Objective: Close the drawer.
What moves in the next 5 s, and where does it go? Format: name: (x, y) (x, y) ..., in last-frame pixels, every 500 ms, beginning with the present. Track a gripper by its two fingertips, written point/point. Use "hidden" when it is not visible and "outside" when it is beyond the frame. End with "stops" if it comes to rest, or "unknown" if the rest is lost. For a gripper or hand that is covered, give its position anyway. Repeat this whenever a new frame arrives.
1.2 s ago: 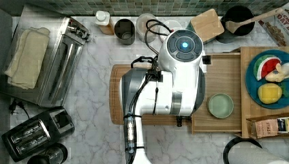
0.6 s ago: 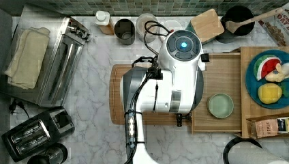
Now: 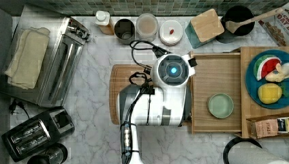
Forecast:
wooden drawer with black handle: (215, 92) (215, 92) (215, 92) (215, 92) (215, 92) (216, 92) (222, 92) (237, 92) (253, 92) (261, 92) (261, 92)
gripper: (161, 77)/(157, 75) (149, 85)/(145, 84) (147, 82)/(143, 82) (148, 89)/(145, 89) (154, 92)/(150, 93) (165, 88)/(162, 89) (184, 88)/(181, 89) (196, 88)/(193, 88) (216, 86)/(212, 87) (223, 85)/(219, 86) (223, 86)/(219, 87)

